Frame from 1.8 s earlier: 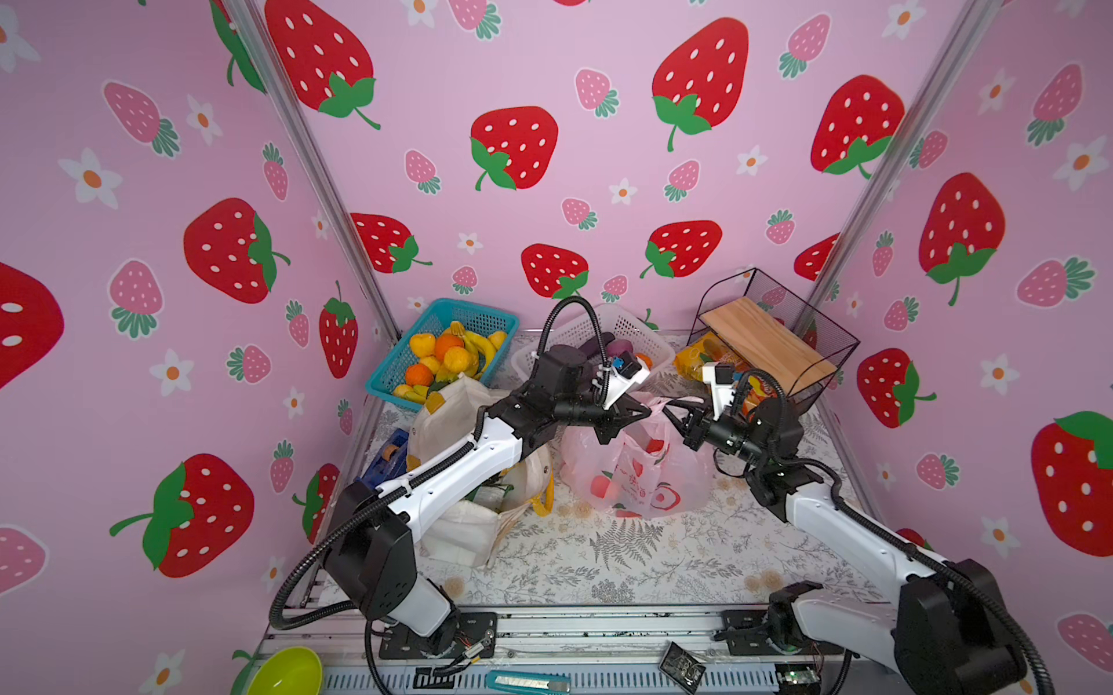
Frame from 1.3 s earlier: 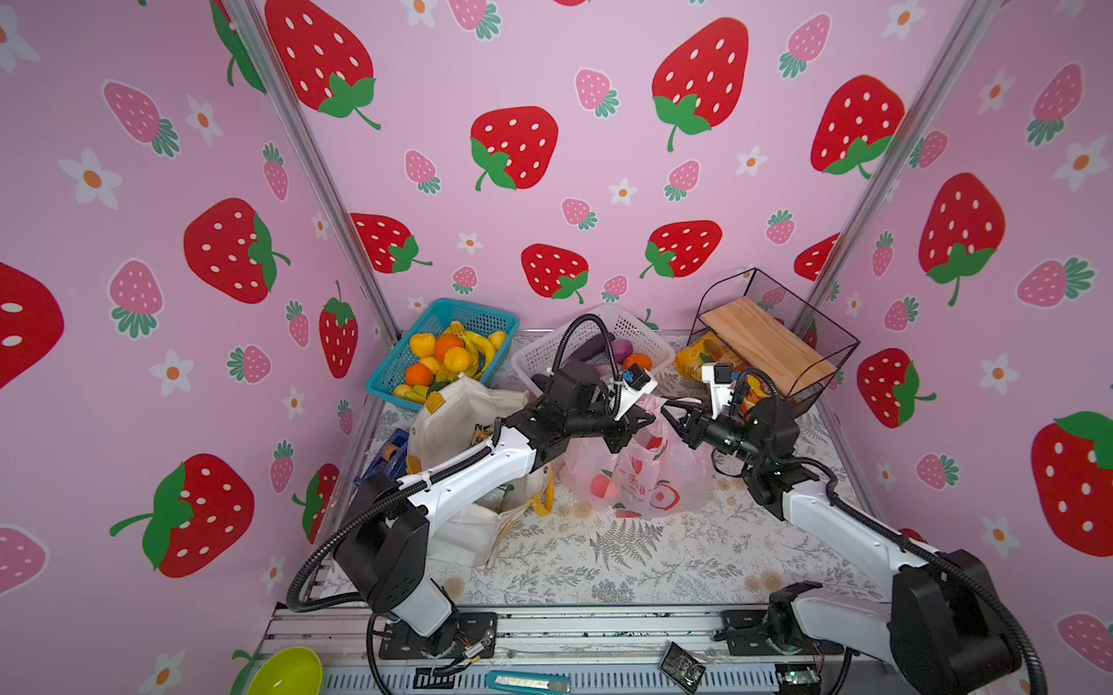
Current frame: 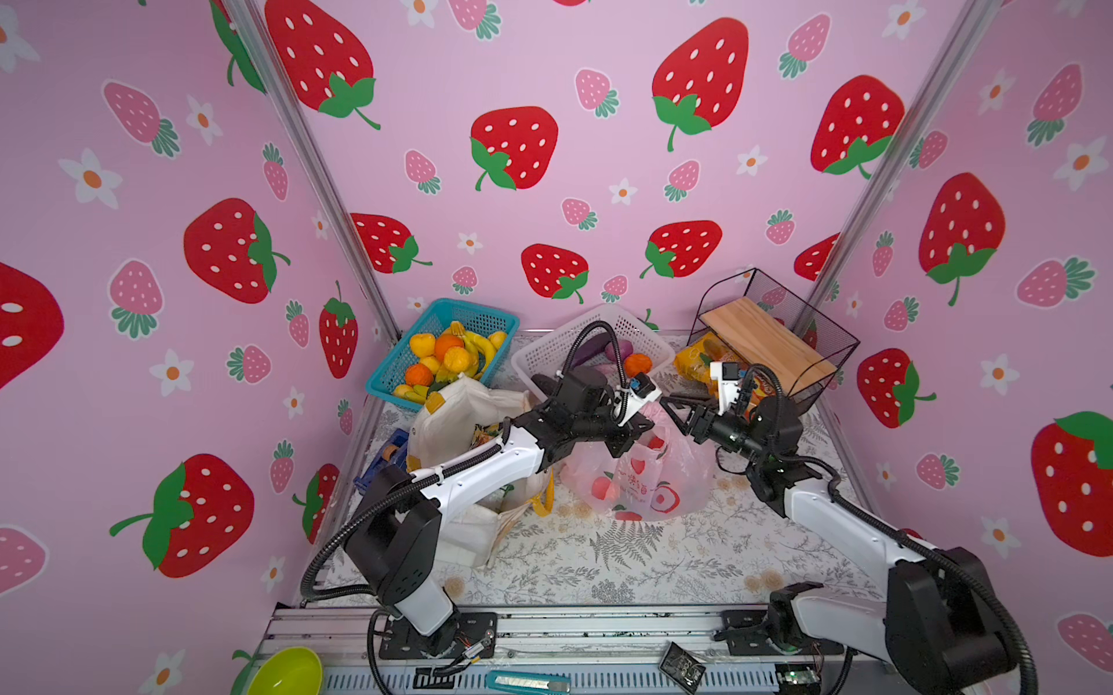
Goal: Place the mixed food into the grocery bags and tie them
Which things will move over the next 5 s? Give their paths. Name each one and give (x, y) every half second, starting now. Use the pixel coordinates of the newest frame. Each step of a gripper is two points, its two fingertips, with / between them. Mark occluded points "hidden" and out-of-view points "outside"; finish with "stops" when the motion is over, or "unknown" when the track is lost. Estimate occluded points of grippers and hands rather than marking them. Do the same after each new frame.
robot's left gripper: (653, 425)/(653, 426) (652, 432)/(652, 433) (643, 436)/(651, 456) (633, 397)/(646, 427) (639, 414)/(644, 428) (639, 413)/(639, 413) (638, 412)/(638, 413) (637, 419)/(637, 419) (636, 419)/(636, 419) (624, 407)/(629, 426) (628, 408)/(632, 421)
robot's right gripper: (663, 400)/(670, 397) (658, 405)/(660, 405) (659, 407)/(659, 406) (658, 409)/(658, 409) (656, 408)/(656, 408) (654, 415)/(661, 402) (650, 429)/(663, 404) (644, 422)/(654, 400) (643, 417)/(646, 411) stops

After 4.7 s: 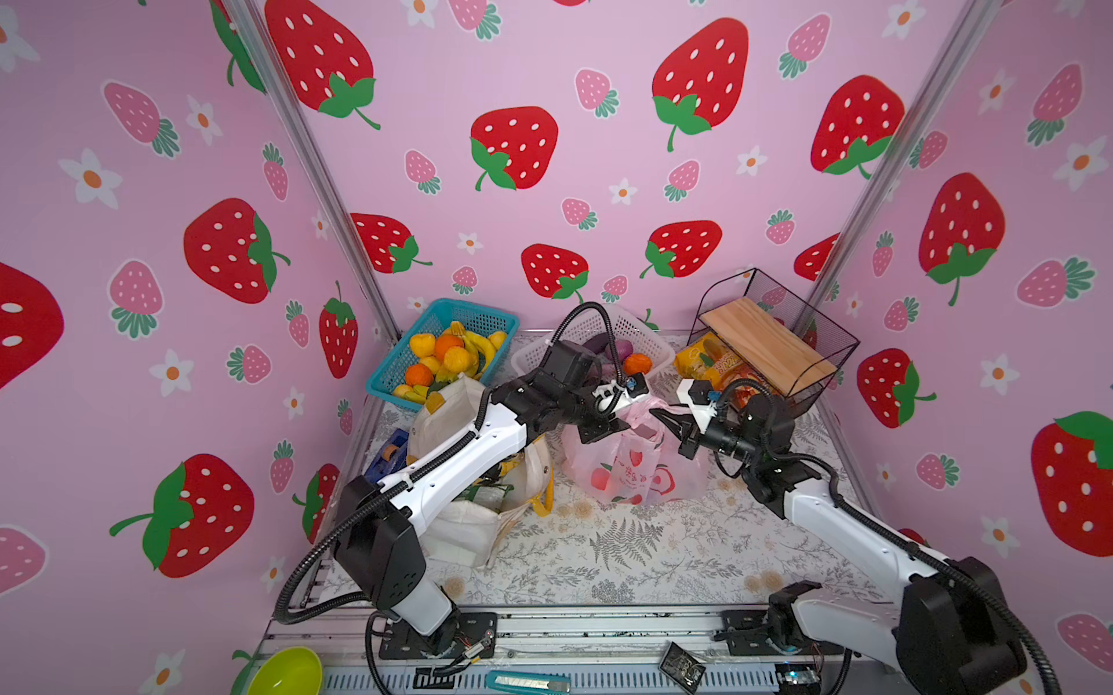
robot's left gripper: (622, 405)/(628, 427) (632, 400)/(635, 405) (634, 397)/(635, 397) (636, 408)/(636, 409) (631, 412)/(633, 415) (624, 412)/(624, 412) (623, 413)/(624, 414) (625, 422)/(625, 422) (644, 439)/(644, 439) (635, 441)/(644, 457) (626, 388)/(639, 405)
robot's right gripper: (650, 410)/(650, 410) (649, 414)/(649, 414) (648, 414)/(657, 401) (642, 419)/(656, 398) (647, 403)/(647, 403) (651, 399)/(651, 399) (656, 392)/(656, 391) (657, 388)/(657, 388) (658, 391)/(658, 391) (667, 392)/(667, 392) (670, 390)/(670, 390)

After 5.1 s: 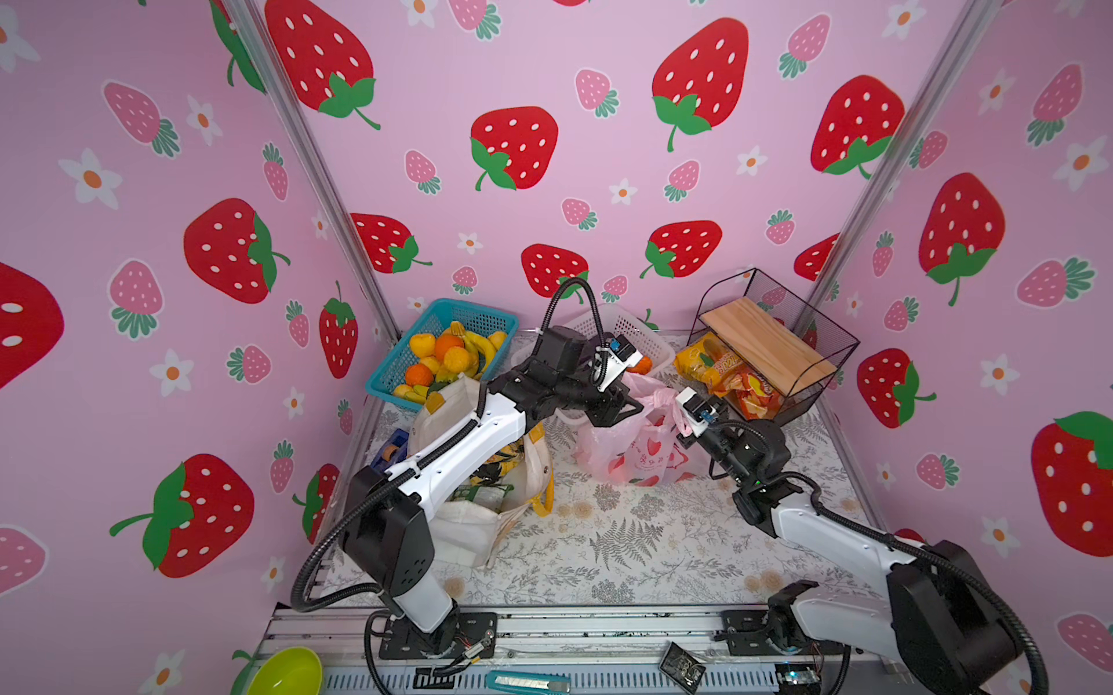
pink plastic bag: (640, 438) (640, 445) (640, 457) (637, 461) (634, 457) (635, 460) (637, 467) (636, 473) (635, 473) (637, 468) (639, 464)
robot's left gripper: (630, 393)/(643, 409) (663, 436)/(669, 445) (680, 448)/(690, 462) (659, 433)/(676, 463) (616, 384)/(632, 402) (625, 409)/(636, 420) (644, 429)/(661, 444) (639, 431)/(663, 448) (611, 417)/(639, 437) (629, 434)/(642, 447) (669, 445)/(679, 454)
robot's right gripper: (667, 389)/(667, 389) (668, 386)/(668, 386) (667, 399)/(667, 399) (668, 400)/(668, 400) (666, 403)/(666, 403) (665, 400)/(665, 400) stops

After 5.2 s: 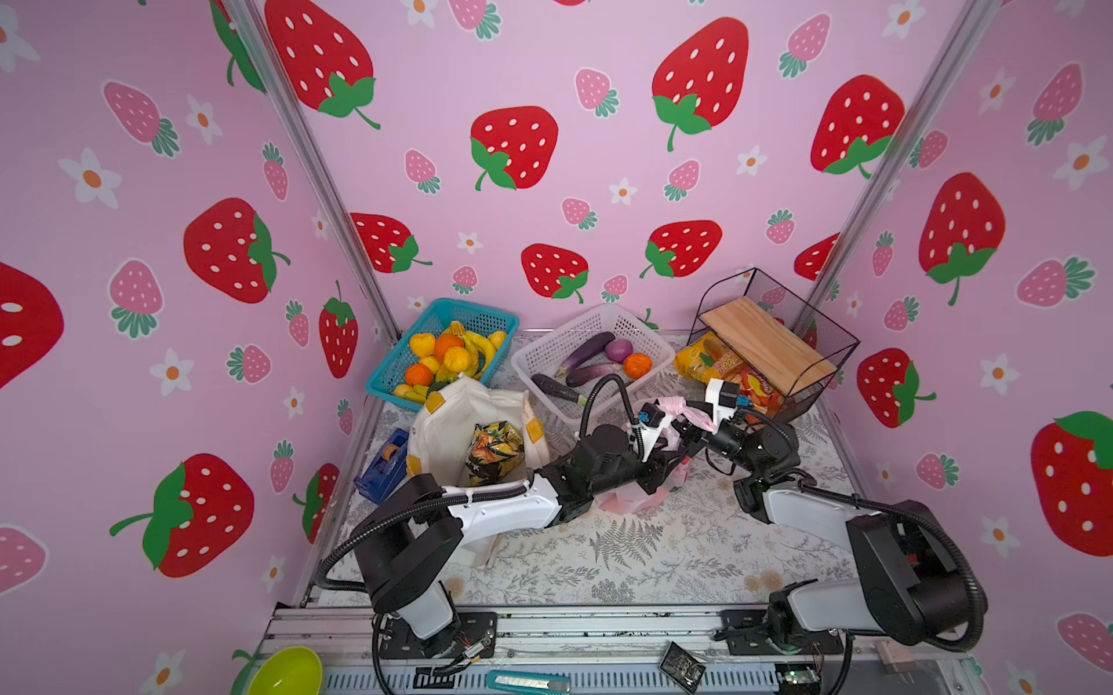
robot's left gripper: (673, 443)/(685, 455) (658, 441)/(682, 467) (636, 426)/(661, 456) (630, 422)/(643, 427) (640, 426)/(651, 428) (648, 423)/(650, 424) (640, 421)/(641, 421) (633, 419)/(633, 419) (633, 419)/(633, 419) (633, 419)/(633, 419) (607, 399)/(608, 399)
robot's right gripper: (657, 405)/(657, 405) (657, 413)/(657, 413) (656, 416)/(656, 416) (655, 417)/(655, 417) (656, 416)/(656, 416) (655, 417)/(655, 417) (655, 418)/(656, 414) (668, 421)/(685, 402) (686, 428)/(707, 411) (687, 419)/(690, 416) (697, 424)/(697, 424)

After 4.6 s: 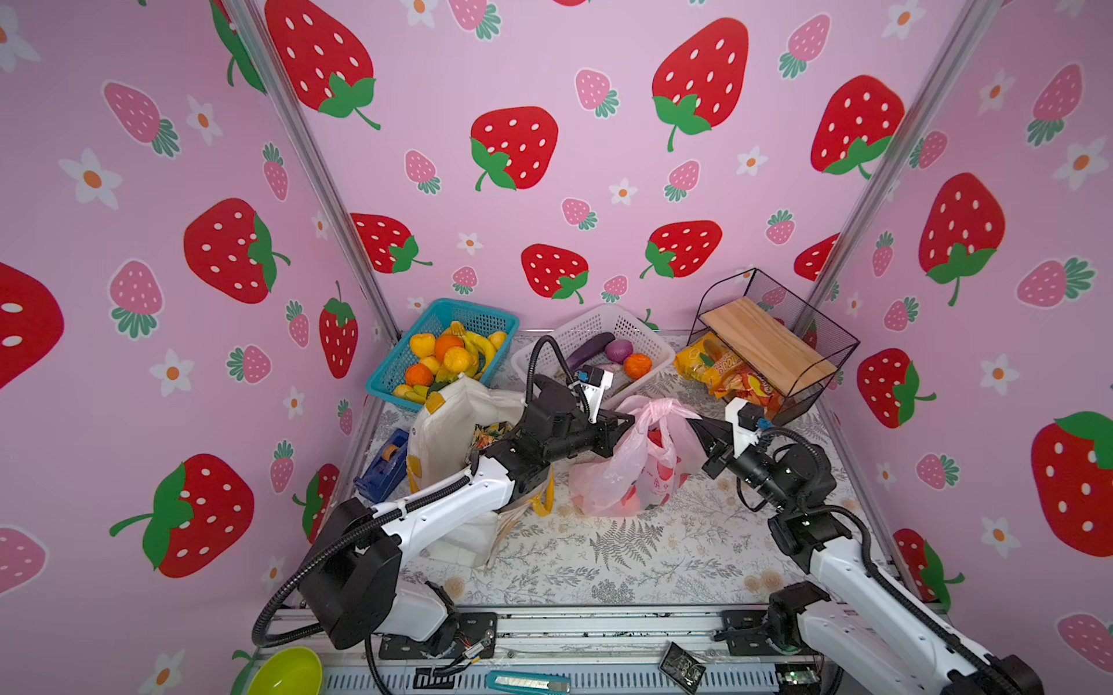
pink plastic bag: (635, 460) (635, 455) (635, 458) (633, 459) (629, 460) (623, 462) (624, 455) (645, 432) (674, 401) (706, 362) (712, 347)
white tote bag with yellow handles: (482, 471) (482, 471) (482, 471) (482, 471) (482, 471) (482, 471) (482, 471) (503, 476) (537, 483) (585, 491) (607, 491)
robot's left gripper: (633, 419)/(633, 419) (595, 393)/(596, 393) (564, 404)/(565, 404) (557, 392)/(577, 394) (546, 378)/(574, 382) (513, 409)/(543, 410) (517, 449)/(548, 451) (539, 463)/(556, 468) (584, 484)/(586, 485) (657, 465)/(659, 466) (629, 430)/(654, 446)
robot's right gripper: (688, 418)/(688, 418) (699, 427)/(699, 427) (716, 458)/(716, 458) (710, 439)/(729, 440) (636, 434)/(666, 415) (629, 450)/(649, 437) (643, 434)/(644, 434) (683, 412)/(684, 412) (715, 379)/(715, 379) (751, 340)/(751, 340) (757, 327)/(757, 327)

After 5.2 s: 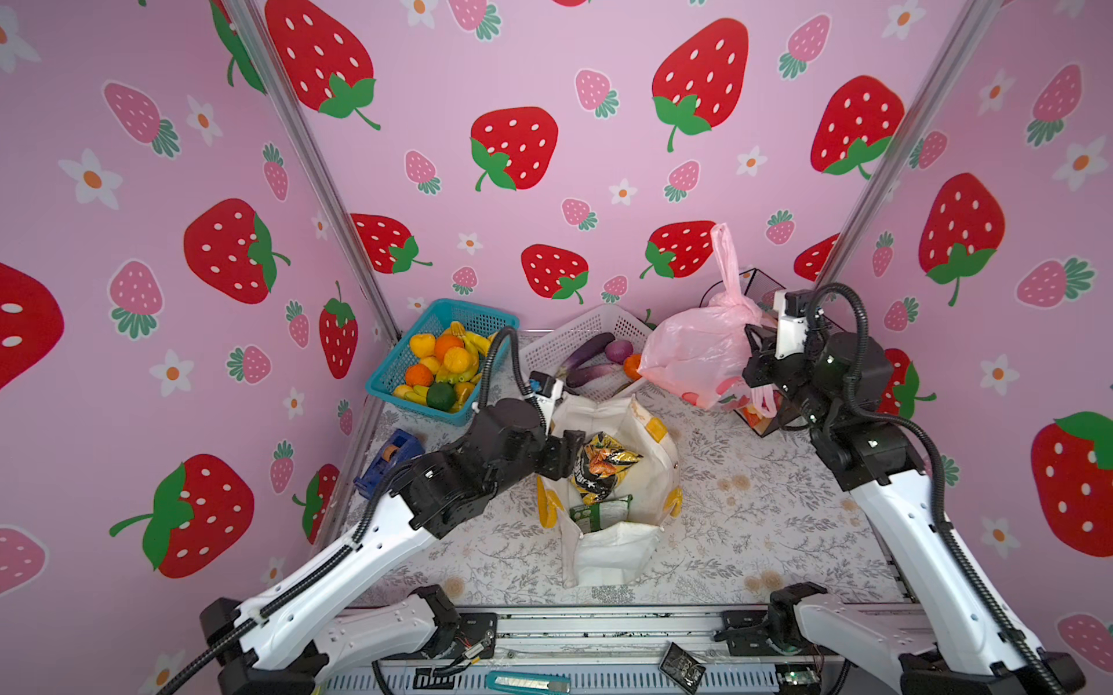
pink plastic bag: (706, 349) (648, 392) (603, 447) (587, 442) (591, 435) (587, 454) (585, 459) (583, 463) (585, 459) (588, 452) (576, 460)
white tote bag with yellow handles: (607, 490) (602, 485) (595, 478) (591, 478) (591, 478) (591, 478) (590, 476) (590, 475) (590, 474) (591, 474) (574, 473)
robot's left gripper: (552, 425)/(585, 436) (561, 451)/(562, 451) (556, 425)/(559, 424) (539, 422)/(550, 420) stops
robot's right gripper: (747, 327)/(747, 327) (696, 359)/(696, 359) (640, 403)/(640, 403) (603, 402)/(603, 402) (617, 387)/(617, 387) (603, 432)/(604, 430) (587, 431)/(595, 413) (569, 460)/(572, 454) (571, 457)/(581, 436) (597, 436)/(604, 428) (569, 447)/(581, 434)

